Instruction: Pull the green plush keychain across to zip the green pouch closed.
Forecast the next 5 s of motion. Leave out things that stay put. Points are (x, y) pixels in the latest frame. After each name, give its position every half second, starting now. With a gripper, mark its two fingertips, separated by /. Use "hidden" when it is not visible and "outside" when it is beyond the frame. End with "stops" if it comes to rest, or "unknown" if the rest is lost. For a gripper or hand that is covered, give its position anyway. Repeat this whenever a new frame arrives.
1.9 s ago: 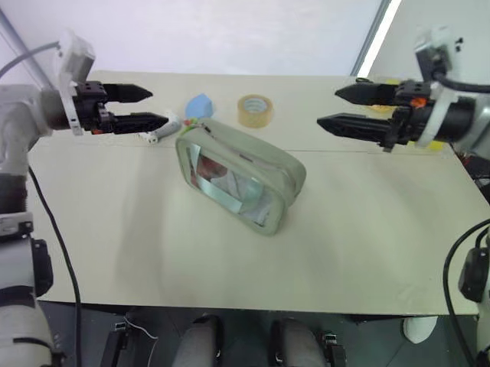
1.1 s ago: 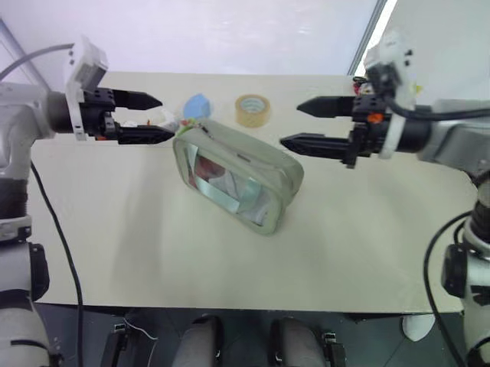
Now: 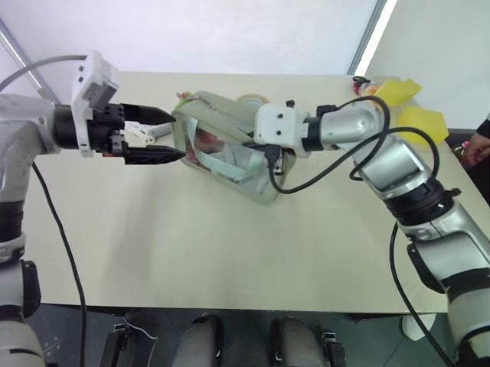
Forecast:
green zip pouch with clear window: (234, 147) (230, 159) (232, 151) (234, 152) (235, 153) (244, 146) (232, 149) (228, 151) (229, 151) stops
green plush keychain: (185, 100) (173, 131) (181, 118) (181, 117) (182, 117) (183, 127) (170, 131) (168, 129) (170, 127) stops
left gripper: (176, 119)/(186, 154) (181, 119)/(192, 154) (188, 120)/(198, 156) (188, 120)/(199, 156) (188, 121)/(199, 156) (188, 121)/(199, 156) (189, 121)/(199, 156) (189, 120)/(199, 155) (127, 105)/(146, 134) (127, 105)/(149, 130) (149, 113)/(168, 137)
right gripper: (247, 135)/(242, 144) (249, 148)/(246, 158) (250, 138)/(248, 146) (264, 141)/(260, 155) (277, 143)/(273, 164) (292, 129)/(288, 143) (281, 135)/(278, 142) (278, 132)/(274, 156) (258, 126)/(253, 159) (255, 141)/(251, 154) (255, 148)/(251, 157)

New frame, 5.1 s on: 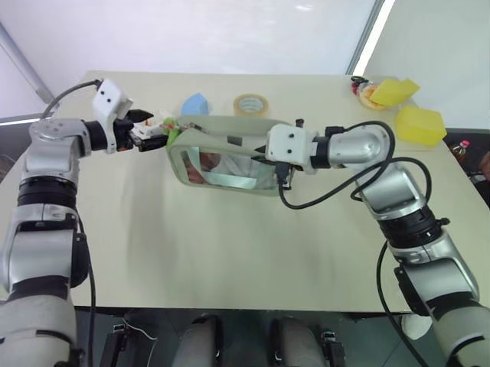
green zip pouch with clear window: (231, 154) (231, 154) (231, 154) (231, 154) (232, 154) (233, 154) (235, 154) (235, 154) (235, 154) (240, 153) (244, 153)
green plush keychain: (171, 131) (171, 128) (190, 123) (204, 121) (209, 120) (215, 119) (219, 117) (219, 116) (220, 113) (278, 109) (339, 128)
left gripper: (154, 115)/(171, 138) (165, 121)/(170, 129) (185, 114)/(189, 121) (197, 110)/(200, 118) (190, 122)/(193, 129) (183, 135)/(187, 141) (179, 142)/(184, 147) (179, 142)/(184, 147) (180, 142)/(184, 147) (182, 143)/(187, 147) (186, 143)/(191, 149)
right gripper: (254, 149)/(250, 158) (253, 150)/(250, 158) (254, 146)/(251, 154) (255, 144)/(251, 152) (255, 142)/(251, 151) (256, 141)/(252, 150) (248, 130)/(244, 152) (221, 104)/(217, 134) (225, 114)/(221, 127) (282, 113)/(278, 121) (321, 149)/(320, 154)

